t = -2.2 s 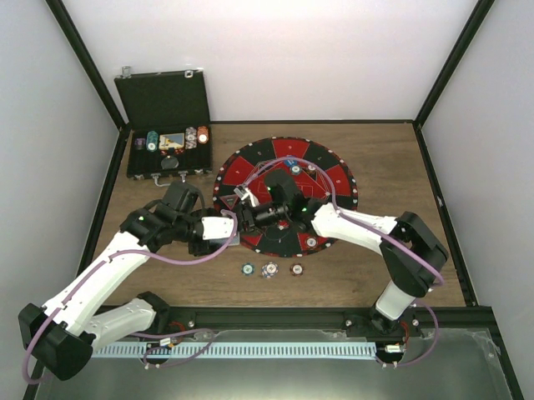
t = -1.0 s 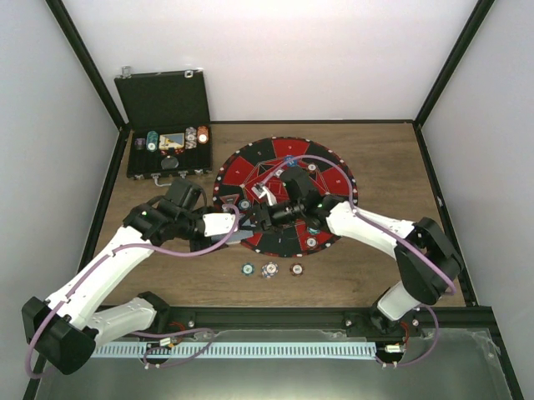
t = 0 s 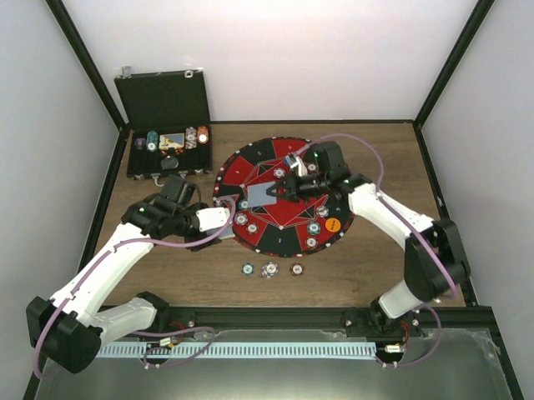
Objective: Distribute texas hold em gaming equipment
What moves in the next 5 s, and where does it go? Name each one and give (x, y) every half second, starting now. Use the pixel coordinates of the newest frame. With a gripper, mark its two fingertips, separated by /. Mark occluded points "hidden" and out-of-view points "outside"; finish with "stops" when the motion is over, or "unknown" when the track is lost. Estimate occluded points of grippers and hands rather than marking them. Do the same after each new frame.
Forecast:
blue-backed playing card: (261, 194) (248, 189) (235, 184) stops
blue-backed playing card: (222, 230) (222, 231) (221, 232) (221, 230) (222, 229) (223, 228) (225, 227) (234, 223) (247, 213) (272, 179) (287, 153)
right gripper: (266, 192)/(267, 194) (252, 184)/(254, 186) (239, 176)/(242, 179) (245, 185)/(248, 191) (235, 210)/(237, 218) (227, 221)/(230, 227) (228, 222)/(229, 226) (234, 218)/(236, 220) (245, 207)/(247, 210) (271, 175)/(273, 177) (287, 148)/(290, 152)

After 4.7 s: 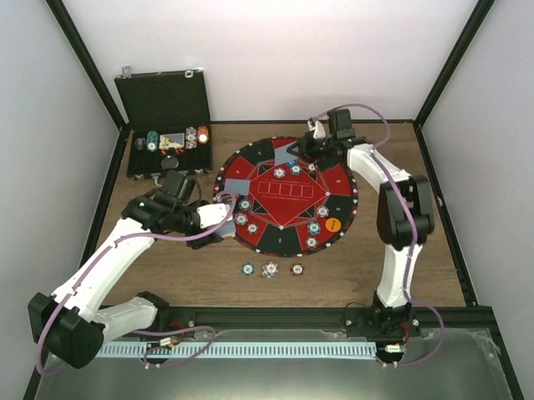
blue-backed playing card: (223, 228) (223, 229) (223, 229) (223, 228) (224, 227) (226, 226) (228, 225) (235, 221) (246, 213) (284, 206) (299, 220)
right gripper: (286, 150)/(288, 152) (288, 146)/(291, 151) (291, 140)/(295, 147) (266, 171)/(270, 178) (242, 202)/(245, 209) (230, 218)/(233, 225) (230, 220)/(232, 224) (233, 217)/(235, 220) (244, 209)/(245, 212) (282, 202)/(284, 205) (296, 216)/(298, 218)

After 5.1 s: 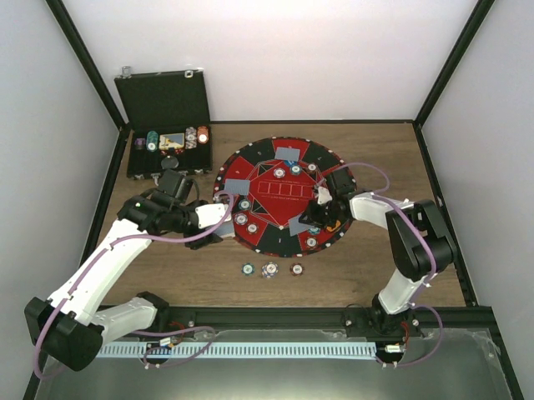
blue-backed playing card: (222, 229) (222, 229) (223, 228) (223, 227) (223, 227) (225, 227) (236, 222) (250, 210) (253, 183) (239, 174) (237, 182)
right gripper: (299, 220)/(300, 223) (302, 210)/(306, 217) (249, 209)/(253, 216) (230, 219)/(233, 227) (224, 224)/(226, 229) (226, 224)/(228, 226) (234, 218)/(236, 221) (247, 208)/(249, 210) (250, 180)/(251, 182) (235, 170)/(236, 172) (237, 174)/(241, 180)

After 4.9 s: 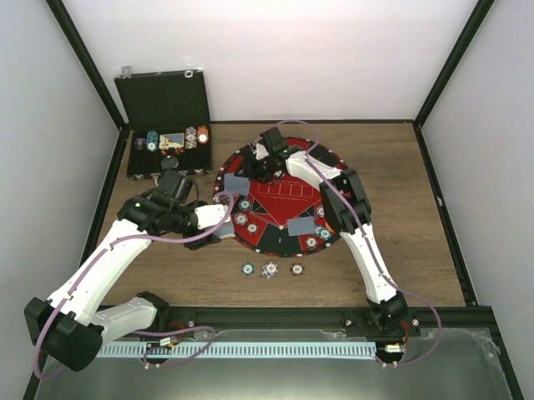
blue-backed playing card: (221, 229) (221, 230) (222, 230) (222, 230) (226, 227) (233, 222) (241, 215) (258, 196) (288, 147) (287, 152) (288, 152)
right gripper: (234, 170)/(239, 177) (243, 184)/(247, 191) (239, 203)/(242, 211) (229, 218)/(231, 224) (228, 221)/(230, 225) (232, 218)/(234, 220) (238, 210)/(240, 213) (257, 190)/(258, 193) (288, 140)/(290, 143) (287, 141)/(291, 146) (290, 134)/(294, 142)

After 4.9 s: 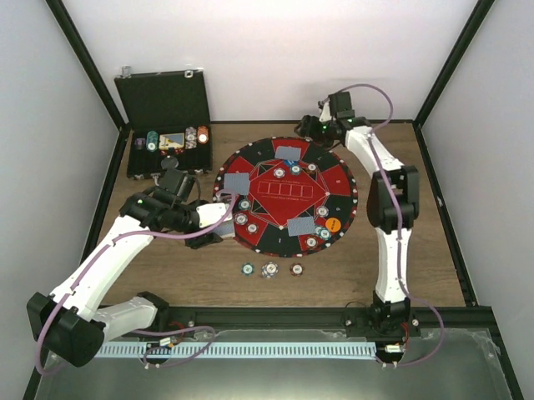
blue-backed playing card: (222, 228) (223, 228) (224, 227) (227, 226) (232, 223) (244, 217) (278, 222) (300, 225) stops
right gripper: (294, 128)/(298, 136) (262, 175)/(265, 183) (234, 215)/(236, 223) (230, 219)/(232, 225) (232, 219)/(234, 222) (239, 212)/(241, 214) (275, 217)/(277, 219) (300, 218)/(302, 222) (296, 210)/(300, 217) (256, 199)/(260, 206) (234, 215)/(237, 220)

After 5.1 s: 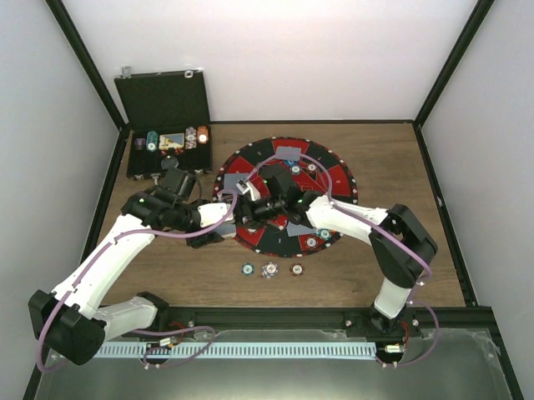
deck of blue-backed cards: (223, 228) (223, 228) (223, 228) (222, 229) (222, 229) (222, 228) (220, 231) (217, 233) stops
blue-backed playing card: (223, 228) (223, 228) (224, 228) (223, 228) (232, 226) (239, 221) (249, 212) (264, 175) hidden hidden (269, 200)
left gripper: (224, 240)/(220, 218) (224, 240)/(220, 218) (223, 240)/(220, 218) (221, 241)/(220, 219) (221, 241)/(219, 219) (221, 240)/(219, 218) (218, 243)/(217, 221) (216, 244)/(215, 223) stops
right gripper: (229, 219)/(231, 224) (230, 219)/(232, 223) (232, 216)/(236, 223) (226, 221)/(228, 225) (232, 220)/(233, 222) (237, 215)/(238, 217) (249, 206)/(251, 208) (263, 177)/(265, 180) (265, 201)/(268, 202) (265, 210)/(271, 208) (246, 196)/(253, 202)

